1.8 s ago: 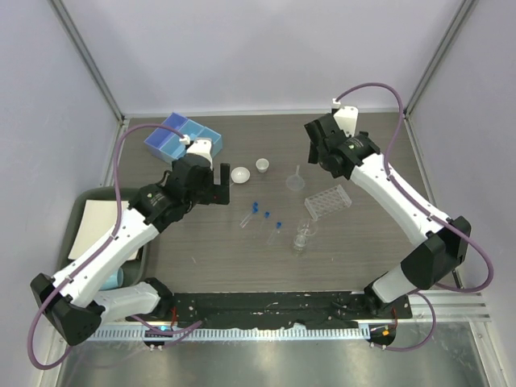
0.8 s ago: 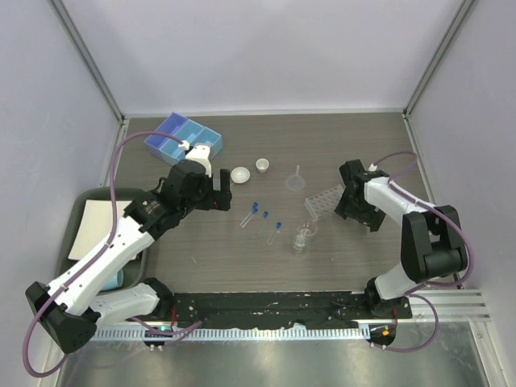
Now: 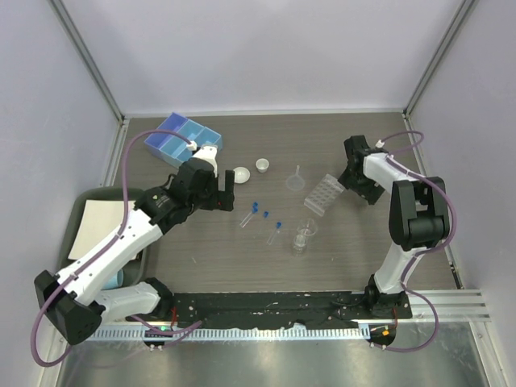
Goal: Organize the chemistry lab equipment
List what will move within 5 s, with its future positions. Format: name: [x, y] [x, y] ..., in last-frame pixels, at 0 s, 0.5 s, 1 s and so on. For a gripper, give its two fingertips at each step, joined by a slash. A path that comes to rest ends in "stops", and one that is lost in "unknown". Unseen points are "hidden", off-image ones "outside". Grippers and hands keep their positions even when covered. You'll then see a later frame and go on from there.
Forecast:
blue-capped test tube: [261, 222] [261, 222] [261, 222] [261, 222] hidden hidden hidden hidden [278, 240] [279, 255] [280, 256]
robot's left gripper: [203, 193]/[233, 197] [220, 200]/[247, 203] [228, 205]/[251, 209] [241, 212]/[259, 218] [254, 219]/[269, 225] [255, 224]/[266, 229] [260, 226]/[261, 226] [261, 214]/[263, 215] [275, 241]/[276, 242] [273, 259]/[274, 260] [275, 259]/[276, 261]
robot's right gripper: [349, 189]/[371, 203] [351, 166]/[375, 182] [317, 183]/[345, 191] [317, 190]/[345, 197] [317, 194]/[345, 201] [318, 195]/[345, 202] [319, 196]/[346, 203] [313, 198]/[340, 203] [288, 215]/[305, 215] [294, 241]/[299, 239] [289, 244]/[292, 244]

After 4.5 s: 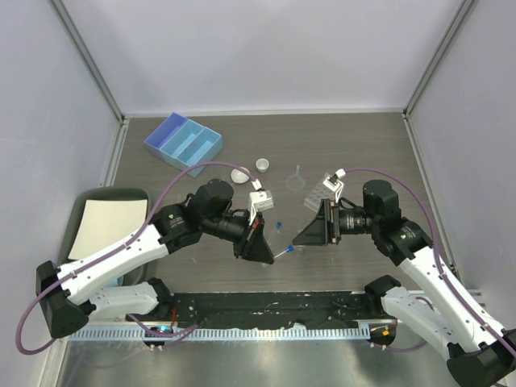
blue-capped test tube: [279, 255] [280, 256] [279, 254] hidden [292, 208] [325, 178] [335, 169] [332, 167] [330, 169] [328, 172] [327, 175]
robot's left gripper: [273, 259]/[274, 260] [275, 260]/[276, 261] [274, 256]/[275, 258] [273, 253]/[275, 258] [246, 217]/[265, 233] [211, 208]/[239, 218] [205, 211]/[233, 219] [204, 211]/[232, 218] stops
robot's right gripper: [294, 240]/[299, 239] [290, 244]/[293, 244] [280, 250]/[282, 250] [279, 245]/[280, 245] [288, 210]/[290, 210] [324, 179]/[328, 180] [333, 168]/[337, 168] [332, 166]/[335, 167] [329, 169]/[333, 169] [327, 171]/[330, 172] [326, 175]/[329, 175]

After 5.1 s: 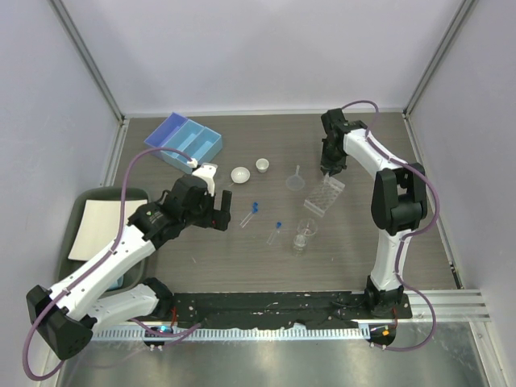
robot's left gripper: [201, 210]/[229, 216] [201, 210]/[229, 216] [202, 210]/[230, 217] [215, 213]/[241, 218] [222, 209]/[240, 211] [227, 207]/[243, 210] [230, 210]/[245, 212] [233, 210]/[247, 212] [236, 212]/[248, 214] [234, 215]/[245, 217] [240, 210]/[251, 212]
robot's right gripper: [326, 174]/[329, 175] [325, 174]/[330, 175] [321, 176]/[336, 178] [324, 160]/[341, 162] [323, 173]/[340, 175] [323, 175]/[340, 176] stops

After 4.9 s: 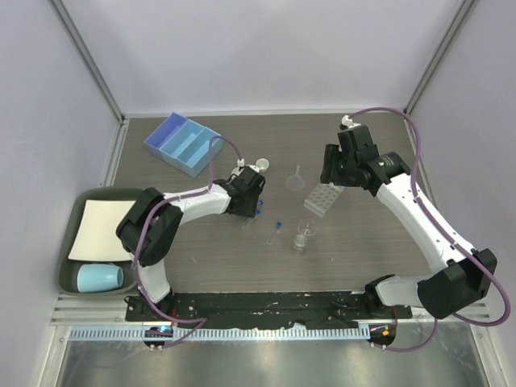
blue-capped test tube: [252, 210] [256, 207] hidden hidden [248, 202] [253, 223] [260, 245] [260, 246] [262, 243] [280, 205] [330, 174]
robot's left gripper: [239, 211]/[250, 213] [246, 205]/[256, 208] [253, 204]/[257, 205] [252, 205]/[254, 206] [240, 202]/[243, 203] [252, 229]/[254, 231] [257, 250]/[257, 251] [257, 247]/[257, 249] [255, 239]/[259, 253] [238, 221]/[256, 236] [230, 217]/[251, 229]
robot's right gripper: [322, 178]/[339, 180] [322, 179]/[339, 181] [322, 180]/[339, 181] [322, 180]/[339, 181] [319, 183]/[335, 184] [290, 213]/[299, 212] [267, 235]/[272, 232] [264, 238]/[267, 236] [265, 237]/[266, 236] [280, 200]/[283, 200] [331, 173]/[335, 174]

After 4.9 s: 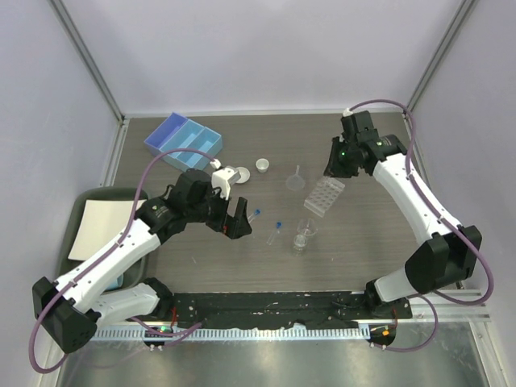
blue-capped test tube: [329, 174] [340, 173] [338, 176] [335, 176] [334, 176] [333, 177] [332, 180] stops
robot's right gripper: [326, 174]/[330, 175] [341, 172]/[345, 173] [339, 173]/[343, 174] [335, 171]/[339, 172] [334, 172]/[337, 173] [333, 174]/[337, 175] [331, 177]/[334, 178] [326, 178]/[338, 180] [321, 171]/[336, 172] [314, 172]/[330, 172] [311, 184]/[326, 184]

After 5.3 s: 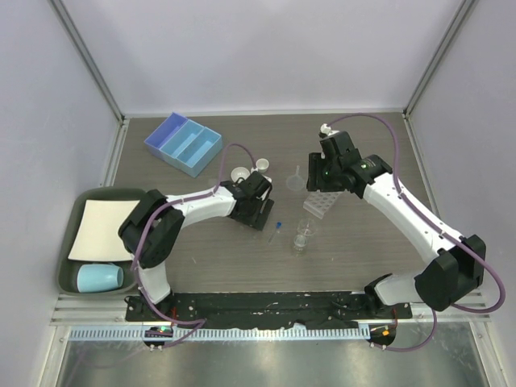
blue-capped test tube: hidden hidden hidden [268, 239] [270, 247] [270, 248] [271, 248] [278, 235] [304, 195] [337, 175] [343, 178]
robot's left gripper: [239, 218]/[259, 227] [250, 220]/[251, 221] [244, 226]/[244, 226] [265, 237]/[265, 237] [268, 249]/[269, 249] [268, 250]/[268, 250] [269, 249]/[269, 249] [262, 231]/[272, 249] [237, 213]/[260, 228] stops
robot's right gripper: [308, 187]/[323, 186] [308, 187]/[322, 187] [306, 190]/[319, 189] [287, 215]/[296, 213] [270, 240]/[276, 236] [271, 243]/[274, 241] [274, 242]/[276, 240] [275, 239]/[277, 237] [308, 187]/[312, 187] [341, 169]/[345, 170] [342, 176]/[347, 177]

